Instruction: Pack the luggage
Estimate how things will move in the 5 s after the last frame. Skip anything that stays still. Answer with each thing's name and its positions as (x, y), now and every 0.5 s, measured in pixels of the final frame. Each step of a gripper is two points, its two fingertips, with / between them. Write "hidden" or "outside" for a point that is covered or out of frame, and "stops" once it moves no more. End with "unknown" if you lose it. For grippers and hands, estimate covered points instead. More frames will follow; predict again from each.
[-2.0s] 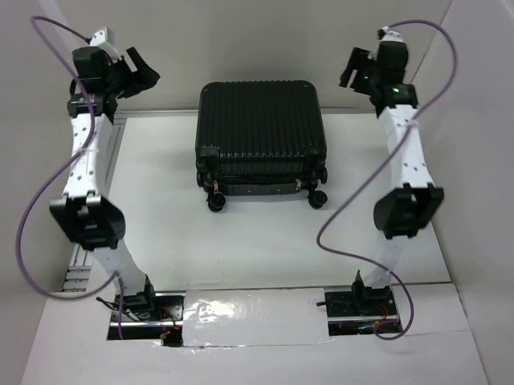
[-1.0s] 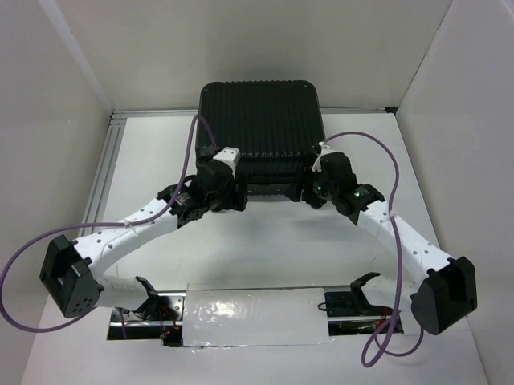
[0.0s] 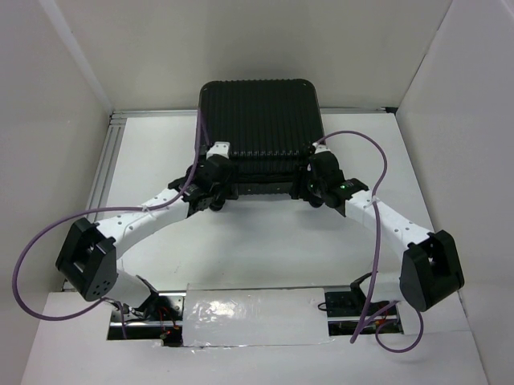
robot's left gripper: (212, 187)/(233, 188) (204, 195)/(224, 195) (210, 187)/(225, 187) (214, 186)/(220, 186) (222, 190)/(225, 190) (224, 191)/(227, 191) (213, 200)/(228, 201) (223, 215)/(237, 220) (233, 185)/(250, 187) (217, 183)/(233, 183) (215, 182)/(230, 183)
robot's right gripper: (291, 191)/(305, 192) (291, 191)/(305, 191) (292, 189)/(307, 190) (298, 186)/(311, 186) (300, 185)/(313, 186) (300, 185)/(312, 186) (298, 188)/(313, 188) (294, 185)/(308, 185) (289, 164)/(304, 165) (291, 176)/(306, 176) (295, 180)/(308, 180)

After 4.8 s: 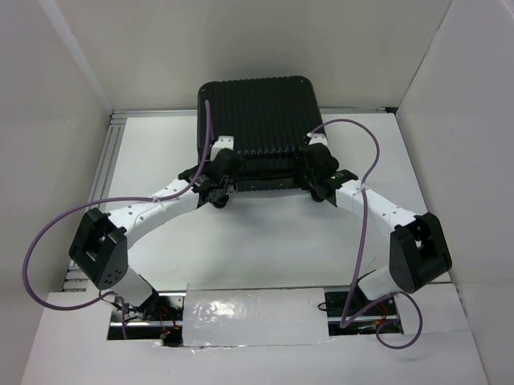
robot's left gripper: (215, 182)/(230, 183) (216, 184)/(230, 185) (216, 186)/(230, 186) (215, 187)/(229, 188) (216, 190)/(230, 190) (217, 190)/(230, 190) (214, 190)/(227, 190) (205, 189)/(220, 188) (207, 198)/(222, 197) (222, 193)/(236, 196) (226, 178)/(240, 178)
robot's right gripper: (295, 179)/(309, 179) (294, 181)/(308, 180) (297, 179)/(307, 178) (300, 177)/(302, 177) (302, 177)/(304, 177) (293, 178)/(304, 177) (301, 176)/(303, 176) (308, 175)/(310, 175) stops

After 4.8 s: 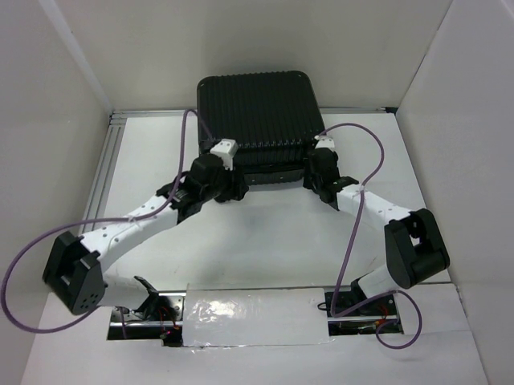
robot's left gripper: (233, 184)/(247, 186) (215, 186)/(230, 185) (204, 202)/(221, 202) (190, 194)/(204, 191) (203, 184)/(211, 181) (210, 188)/(217, 184) (200, 186)/(207, 181) (216, 182)/(223, 178) (218, 180)/(226, 177) (223, 180)/(229, 179) (226, 179)/(229, 179)

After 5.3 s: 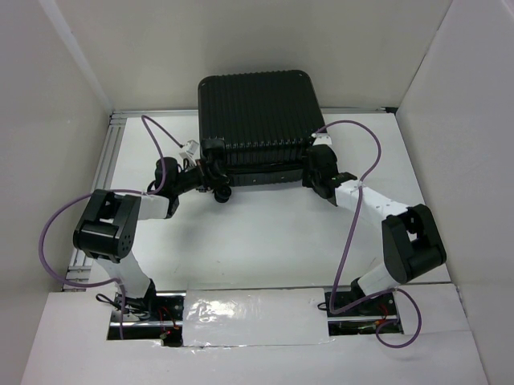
black ribbed suitcase: (261, 130) (261, 130) (261, 130) (261, 130) (261, 129) (260, 129) (260, 128) (260, 128) (262, 129) (266, 133) (269, 137)
robot's left gripper: (228, 178)/(228, 178) (216, 179)/(216, 179) (198, 175)/(198, 175) (206, 179)/(212, 180) (210, 179)/(217, 181) (215, 179)/(222, 181) (221, 180)/(222, 180) (219, 178)/(219, 178) (210, 176)/(210, 176) stops
robot's right gripper: (309, 176)/(309, 176) (309, 175)/(309, 175) (309, 176)/(309, 176) (309, 175)/(309, 175) (309, 174)/(309, 174) (310, 171)/(310, 171) (310, 171)/(310, 171) (310, 171)/(310, 171) (310, 176)/(310, 176) (312, 182)/(312, 182) (320, 185)/(320, 185)

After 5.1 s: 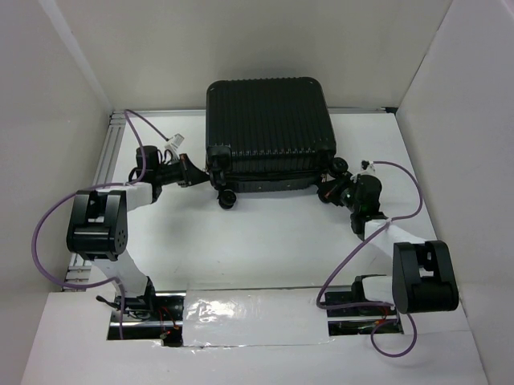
black ribbed suitcase: (270, 137) (268, 133) (266, 129) (266, 125) (265, 124) (265, 124) (265, 124) (262, 127) (260, 135) (259, 159) (255, 138)
robot's left gripper: (210, 176)/(210, 176) (211, 174)/(211, 174) (210, 171)/(210, 171) (209, 163)/(209, 163) (207, 152)/(207, 152) (204, 128)/(204, 128) (204, 112)/(204, 112) (207, 115)/(207, 115) (204, 133)/(204, 133) (197, 159)/(197, 159) (195, 141)/(195, 141)
robot's right gripper: (320, 185)/(320, 185) (329, 172)/(329, 172) (334, 171)/(334, 171) (336, 156)/(336, 156) (329, 141)/(329, 141) (319, 116)/(319, 116) (315, 113)/(315, 113) (314, 113)/(314, 113) (315, 127)/(315, 127) (318, 149)/(318, 149) (310, 128)/(310, 128)

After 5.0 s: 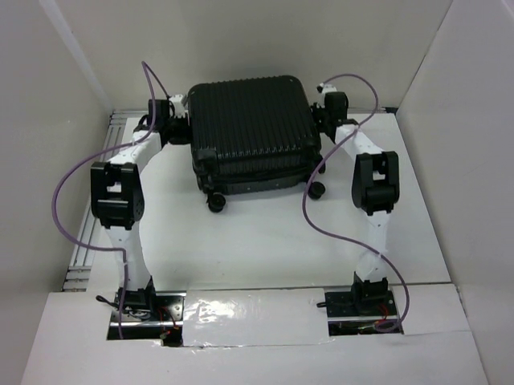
black ribbed suitcase: (255, 137) (253, 122) (272, 133) (291, 145) (299, 164) (298, 172) stops
robot's left gripper: (196, 139)/(196, 139) (196, 112)/(196, 112) (195, 104)/(195, 104) (209, 128)/(209, 128) (246, 201)/(246, 201) (233, 201)/(233, 201) (228, 201)/(228, 201) (219, 194)/(219, 194) (224, 175)/(224, 175) (223, 169)/(223, 169) (223, 166)/(223, 166)
robot's right gripper: (309, 126)/(309, 126) (303, 102)/(303, 102) (300, 98)/(300, 98) (330, 95)/(351, 102) (323, 66)/(349, 68) (236, 114)/(258, 102) (212, 140)/(229, 122) (214, 137)/(220, 131) (222, 135)/(231, 128) (302, 97)/(326, 104) (372, 142)/(393, 165)

